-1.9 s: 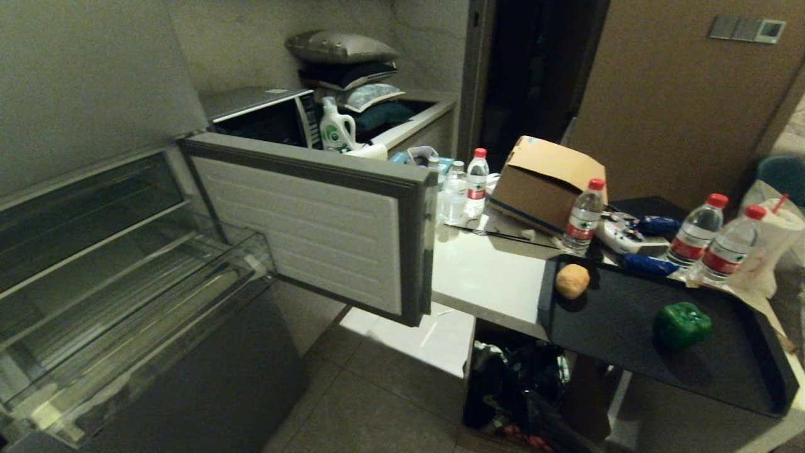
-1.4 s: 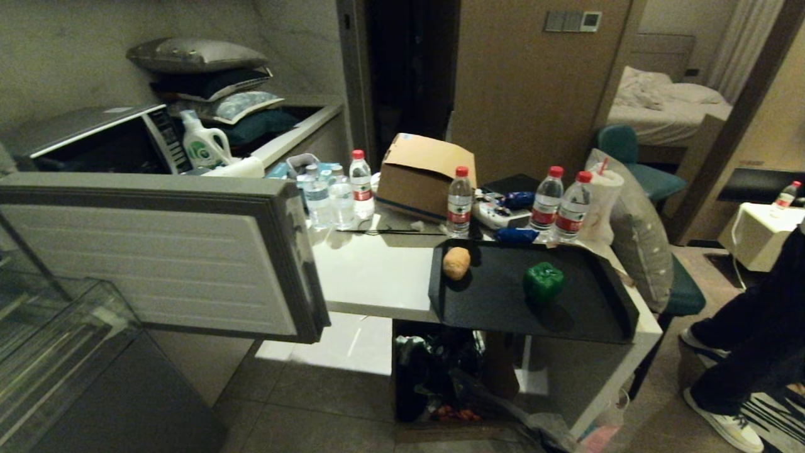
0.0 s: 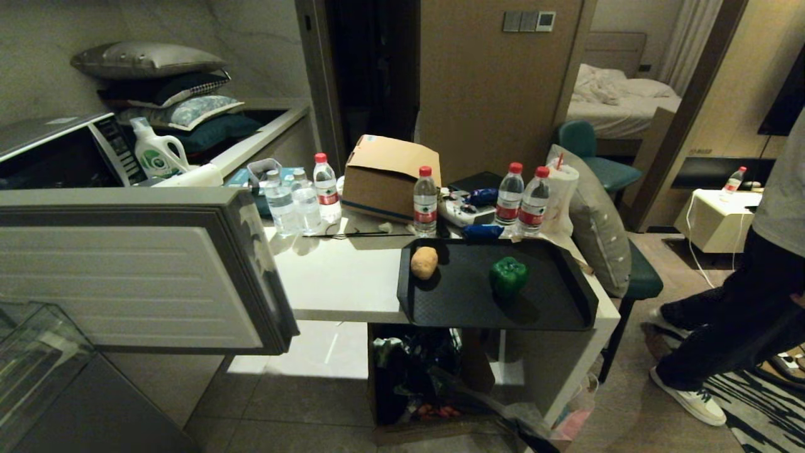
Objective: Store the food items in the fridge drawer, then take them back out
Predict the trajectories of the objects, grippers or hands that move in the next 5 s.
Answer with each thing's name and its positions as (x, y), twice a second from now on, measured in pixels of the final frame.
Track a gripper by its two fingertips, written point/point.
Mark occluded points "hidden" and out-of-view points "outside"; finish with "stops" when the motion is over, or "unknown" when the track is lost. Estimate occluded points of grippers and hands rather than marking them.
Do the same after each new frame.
right gripper: outside outside (631, 342)/(639, 334) (564, 316)/(576, 306) (534, 305)/(553, 288) (522, 292)/(547, 272) (519, 281)/(548, 260) (513, 277)/(543, 258) (503, 279)/(536, 258) (498, 281)/(530, 258) (492, 281)/(524, 257)

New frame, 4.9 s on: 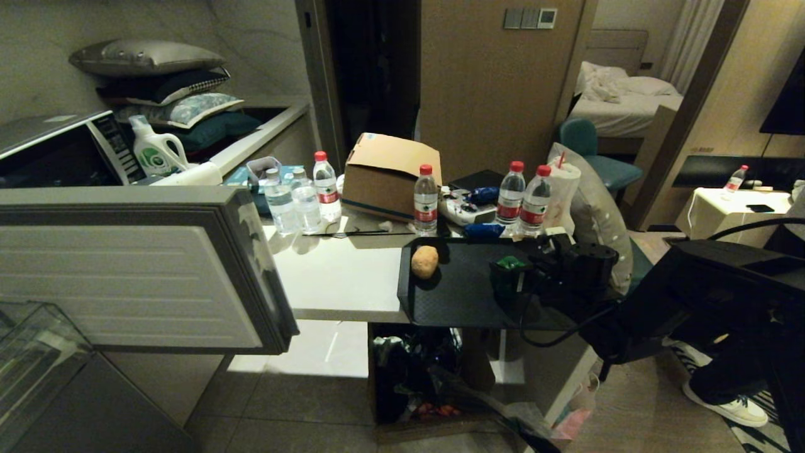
green bell pepper: (508, 276) (508, 276) (508, 276) (508, 276) (510, 276) (525, 282) (540, 288) (550, 292) hidden hidden hidden
right gripper: (494, 282)/(526, 258) (486, 280)/(519, 256) (484, 277)/(516, 257) (483, 275)/(513, 258) (484, 274)/(512, 260) (498, 279)/(526, 266) (511, 285)/(539, 273) (521, 288)/(548, 277) outside outside outside

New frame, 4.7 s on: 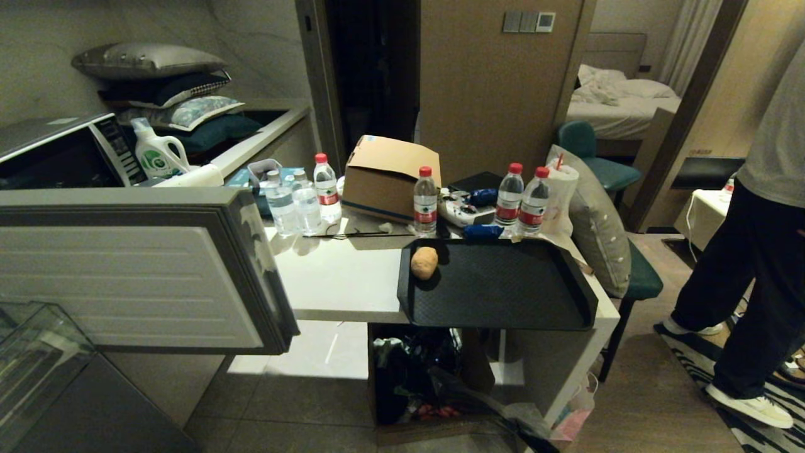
tan potato: (424, 262) (424, 262) (424, 262) (443, 263) (521, 273) (646, 307) hidden hidden hidden hidden hidden

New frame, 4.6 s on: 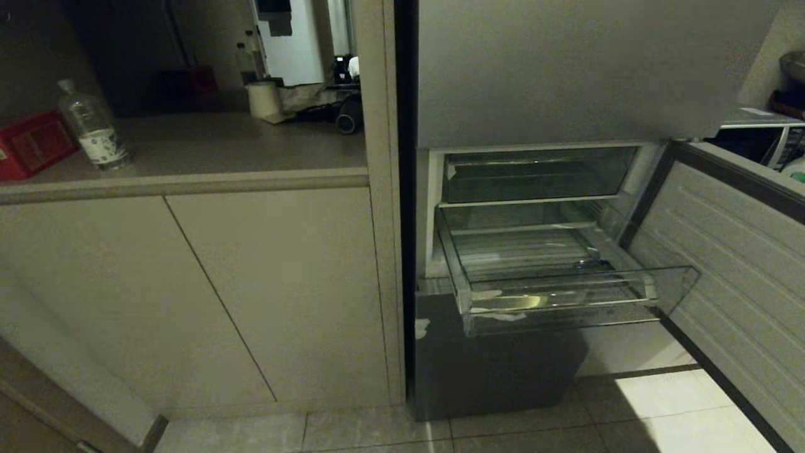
green bell pepper: hidden hidden hidden hidden hidden hidden (617, 301) (606, 302) (591, 310) (567, 321) (562, 324)
right gripper: outside outside outside outside outside outside (579, 291)/(598, 299) (570, 293)/(589, 302) (572, 295)/(594, 299) (591, 288)/(621, 282) (676, 300)/(692, 298)

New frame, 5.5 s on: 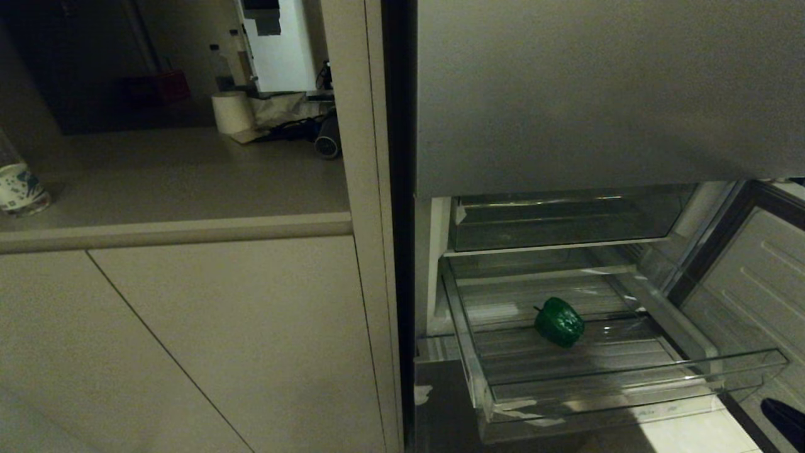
green bell pepper: (558, 322) (558, 322) (558, 322) (558, 322) (558, 322) (507, 317) (436, 310) (351, 312) (240, 344) (201, 360) (199, 361)
tan potato: hidden hidden hidden hidden hidden hidden hidden hidden (755, 350) (728, 338) (726, 337)

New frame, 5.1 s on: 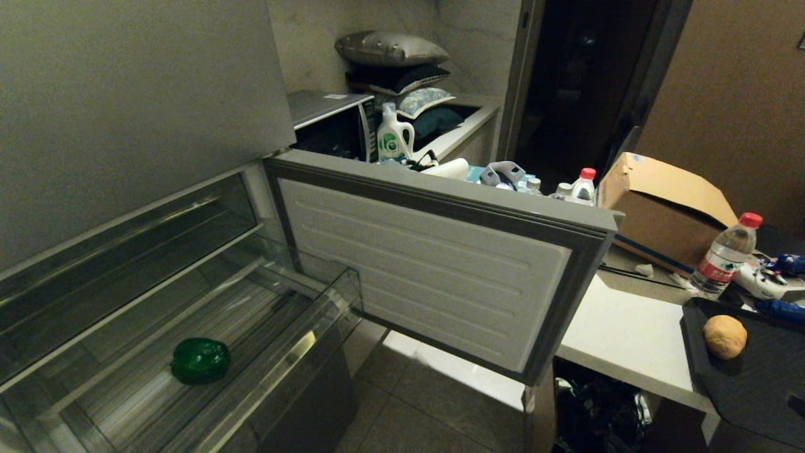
tan potato: (726, 337) (726, 337) (726, 337) (726, 337) (726, 337) (726, 337) (726, 337) (726, 337) (727, 337) (742, 351) (767, 374)
right gripper: outside outside (765, 348)/(764, 320) (748, 330)/(741, 312) (740, 327)/(734, 310) (734, 326)/(730, 310) (724, 329)/(729, 310) (717, 331)/(728, 312) (715, 332)/(727, 318) (725, 344)/(737, 333) (739, 364)/(756, 353)

